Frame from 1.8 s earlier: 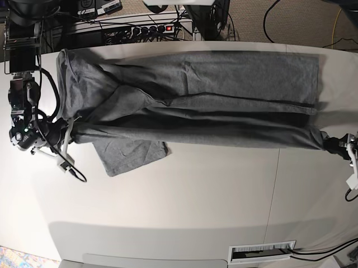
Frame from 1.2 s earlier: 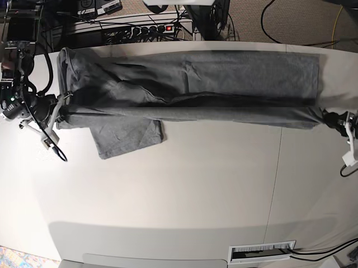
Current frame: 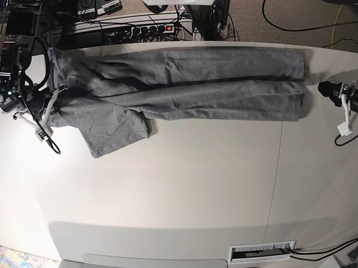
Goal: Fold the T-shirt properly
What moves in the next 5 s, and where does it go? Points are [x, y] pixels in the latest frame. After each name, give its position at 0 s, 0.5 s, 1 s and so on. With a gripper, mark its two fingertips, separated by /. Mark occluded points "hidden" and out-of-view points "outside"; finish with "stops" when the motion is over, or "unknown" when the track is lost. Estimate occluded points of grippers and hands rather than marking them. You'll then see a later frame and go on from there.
gray T-shirt: [171, 89] [168, 89] [166, 89] stops
robot's left gripper: [323, 91]/[318, 90] [291, 111]/[290, 109] [256, 92]/[255, 91] [252, 80]/[251, 79] [252, 91]/[251, 90] [252, 91]/[251, 90] [252, 91]/[251, 91] [252, 91]/[251, 90] [252, 92]/[251, 91] [250, 91]/[249, 90] [246, 90]/[246, 89]
robot's right gripper: [55, 103]/[55, 103] [50, 98]/[50, 98] [52, 98]/[44, 103] [45, 126]/[36, 130] [60, 146]/[52, 147] [81, 140]/[73, 142] [81, 134]/[81, 134] [94, 128]/[94, 128] [92, 103]/[92, 103] [71, 108]/[71, 108] [86, 117]/[73, 126]

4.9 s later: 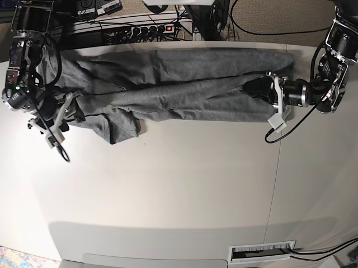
robot's left gripper: [246, 90]/[246, 89] [246, 89]/[245, 89] [246, 89]/[245, 89] [246, 89]/[245, 89] [246, 90]/[245, 89] [246, 90]/[245, 89] [246, 90]/[245, 89] [246, 90]/[245, 89] [246, 90]/[245, 89] [247, 94]/[246, 93] [289, 117]/[286, 115]
robot's right gripper: [81, 114]/[67, 122] [104, 130]/[91, 139] [103, 123]/[92, 130] [97, 128]/[96, 129] [105, 107]/[104, 108] [80, 87]/[78, 87] [62, 102]/[61, 102] [50, 97]/[41, 103] [88, 102]/[88, 102] [123, 96]/[123, 96] [122, 98]/[122, 98]

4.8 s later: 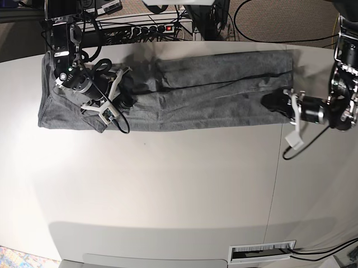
gray T-shirt: [163, 94] [163, 94] [163, 94] [163, 93] [158, 93] [147, 94] [135, 95] [126, 95] [123, 95] [120, 98] [120, 98]
robot's left gripper: [263, 105]/[262, 104] [307, 108]/[300, 104] [293, 98]/[286, 96] [283, 95]/[277, 93] [271, 88]/[270, 88] [234, 103]/[233, 101] [192, 108]/[191, 106] [171, 98]/[170, 96] [170, 96]/[166, 89] [174, 94]/[170, 87] [200, 118]/[197, 114]
robot's right gripper: [123, 98]/[122, 98] [122, 98]/[122, 98] [122, 98]/[122, 98] [122, 98]/[122, 98] [122, 98]/[122, 98] [123, 97]/[123, 97] [123, 97]/[123, 97] [123, 97]/[123, 98] [120, 99]/[119, 99] [112, 104]/[112, 104] [114, 103]/[114, 103]

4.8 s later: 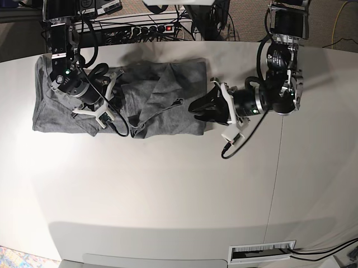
gray T-shirt: [120, 98] [120, 98] [120, 98] [120, 98] [121, 99] [137, 100] [156, 102] [159, 102] stops
robot's left gripper: [196, 117]/[191, 111] [196, 105]/[196, 104] [145, 70]/[145, 69] [160, 98]/[159, 97] [185, 101]/[184, 101] [218, 105]/[217, 104] [238, 103]/[238, 102] stops
robot's right gripper: [113, 103]/[113, 103] [114, 103]/[114, 103] [114, 103]/[114, 103] [114, 103]/[113, 104] [93, 117]/[93, 117] [76, 103]/[65, 108] [84, 99]/[73, 100] [79, 84]/[69, 84] [79, 91]/[60, 90] [89, 93]/[74, 89] [94, 93]/[80, 89]

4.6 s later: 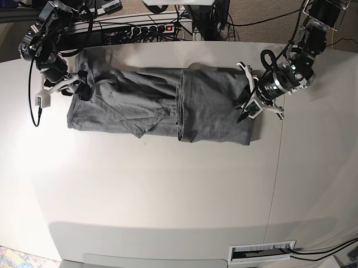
gray T-shirt: [159, 102] [160, 102] [160, 102] [161, 102] [162, 102] [166, 106] [182, 104] [197, 102] [200, 102] [202, 103] [203, 104]
robot's left gripper: [238, 102]/[237, 102] [238, 103]/[237, 102] [238, 103]/[237, 102] [238, 103]/[237, 102] [237, 102]/[237, 102] [228, 97]/[227, 96] [215, 92]/[215, 91] [215, 91]/[214, 91] [220, 95]/[219, 94] [252, 116]/[251, 115] [251, 95]/[250, 95]
robot's right gripper: [89, 93]/[74, 89] [96, 93]/[82, 89] [100, 94]/[86, 90] [115, 94]/[102, 91] [115, 88]/[113, 88] [113, 110]/[111, 110] [173, 113]/[171, 114] [206, 103]/[204, 105] [211, 97]/[202, 103] [208, 96]/[200, 102] [220, 93]/[212, 100]

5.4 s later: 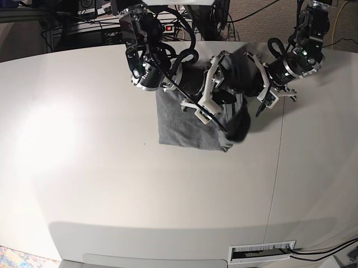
gray T-shirt: [204, 104] [208, 103] [209, 103] [207, 104] [206, 106] [206, 106] [207, 105] [208, 105] [209, 106] [210, 106] [212, 109]
robot's left gripper: [248, 95]/[248, 94] [276, 106]/[275, 105] [243, 95]/[243, 94] [214, 66]/[213, 65] [232, 72]/[231, 72] [248, 104]/[247, 103] [260, 133]/[259, 132] [235, 122]/[234, 122] [232, 105]/[231, 105] [254, 108]/[253, 107] [220, 115]/[219, 114]
robot's right gripper: [238, 84]/[230, 93] [230, 97]/[222, 106] [188, 142]/[187, 143] [174, 140]/[173, 140] [167, 117]/[167, 117] [163, 98]/[163, 98] [172, 83]/[172, 83] [172, 85]/[172, 85] [172, 84]/[172, 85] [173, 86]/[172, 87] [177, 90]/[176, 90]

